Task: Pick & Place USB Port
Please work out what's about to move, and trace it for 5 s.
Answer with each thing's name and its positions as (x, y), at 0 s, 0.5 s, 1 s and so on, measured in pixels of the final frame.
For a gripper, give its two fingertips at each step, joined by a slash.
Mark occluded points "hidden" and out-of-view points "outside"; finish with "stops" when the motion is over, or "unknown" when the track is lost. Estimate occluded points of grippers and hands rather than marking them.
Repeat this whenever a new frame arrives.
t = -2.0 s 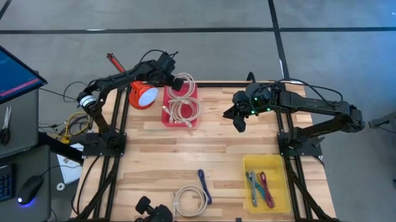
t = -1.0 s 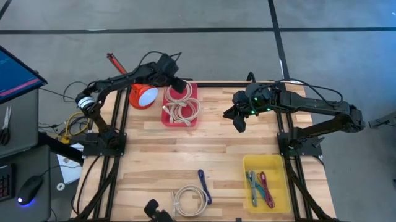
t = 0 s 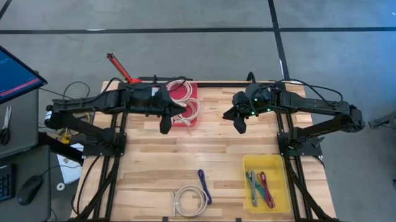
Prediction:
robot's left gripper: (186, 110)/(186, 110) (186, 114)/(186, 114) (184, 125)/(184, 125) (182, 135)/(182, 135) (181, 139)/(181, 139) (181, 140)/(181, 140) (178, 150)/(178, 150) stops
robot's right gripper: (222, 117)/(222, 115) (221, 120)/(221, 118) (220, 134)/(221, 132) (213, 148)/(214, 147) (204, 152)/(205, 151) (202, 159)/(204, 157) (201, 167)/(203, 164) (198, 173)/(203, 169) (199, 179)/(204, 174) (197, 182)/(202, 179) (199, 181)/(200, 180)

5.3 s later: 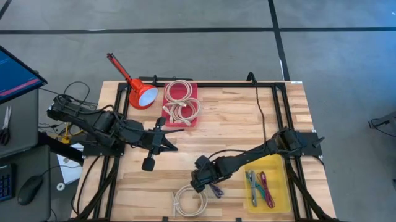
dark blue USB cable: (210, 184) (231, 176) hidden (265, 192) stops
robot's right gripper: (202, 179)/(202, 178) (222, 164)/(222, 164) (248, 167)/(248, 167) (260, 174)/(260, 174) (263, 181)/(263, 181) (257, 185)/(262, 181) (226, 183)/(229, 178) (215, 176)/(220, 172) (208, 187)/(213, 182) (207, 188)/(211, 184) (203, 173)/(206, 167)

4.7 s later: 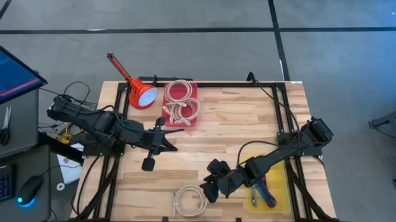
robot's left gripper: (177, 150)/(177, 150) (175, 151)/(175, 151) (184, 156)/(184, 156) (187, 149)/(187, 149) (186, 158)/(186, 158) (185, 166)/(185, 166) (194, 190)/(194, 190) (184, 193)/(184, 194) (179, 185)/(180, 191) (182, 190)/(183, 197) (182, 192)/(183, 193)
robot's right gripper: (199, 185)/(203, 180) (215, 159)/(218, 155) (243, 134)/(245, 132) (263, 116)/(264, 116) (269, 111)/(269, 111) stops

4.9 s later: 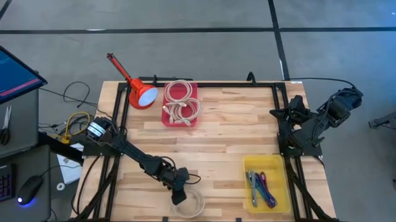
coiled beige cable: (187, 202) (196, 186) (196, 148) (192, 111) (183, 105) stops
robot's left gripper: (182, 192)/(183, 194) (190, 183)/(190, 183) (189, 138)/(190, 138) (180, 102)/(181, 102) (170, 95)/(170, 95) (174, 97)/(175, 97) (173, 98)/(174, 99) (172, 97)/(175, 98) (183, 97)/(186, 98) (181, 90)/(183, 92) (190, 119)/(191, 123)

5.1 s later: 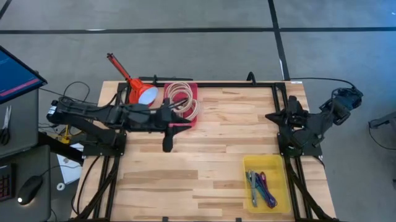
robot's left gripper: (191, 122)/(191, 126) (186, 122)/(186, 127) (174, 118)/(174, 119) (168, 118)/(168, 118) (155, 113)/(155, 114) (147, 114)/(147, 114) (148, 116)/(148, 116) (148, 118)/(148, 118) (147, 118)/(147, 118) (146, 110)/(146, 110) (139, 101)/(139, 102)
robot's right gripper: (265, 116)/(265, 116) (266, 126)/(266, 126) (267, 124)/(267, 124) (272, 117)/(272, 117) (281, 112)/(281, 112) (287, 111)/(287, 111) (282, 125)/(282, 125) (276, 119)/(276, 119) (265, 112)/(265, 112) (266, 108)/(266, 108) (270, 106)/(270, 106)

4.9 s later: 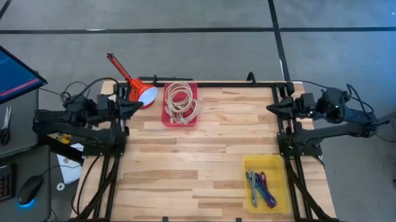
robot's left gripper: (144, 103)/(144, 103) (118, 97)/(118, 97) (107, 97)/(107, 97) (105, 96)/(105, 96) (113, 100)/(113, 100) (130, 110)/(130, 110) (147, 121)/(147, 121) (155, 131)/(155, 131) (155, 137)/(155, 138) stops
robot's right gripper: (266, 107)/(266, 107) (280, 103)/(280, 103) (302, 99)/(302, 99) (315, 99)/(315, 99) (303, 104)/(303, 104) (283, 111)/(283, 111) (264, 118)/(264, 118) (255, 126)/(255, 126) (253, 134)/(253, 134) (249, 135)/(249, 135) (249, 134)/(249, 134)

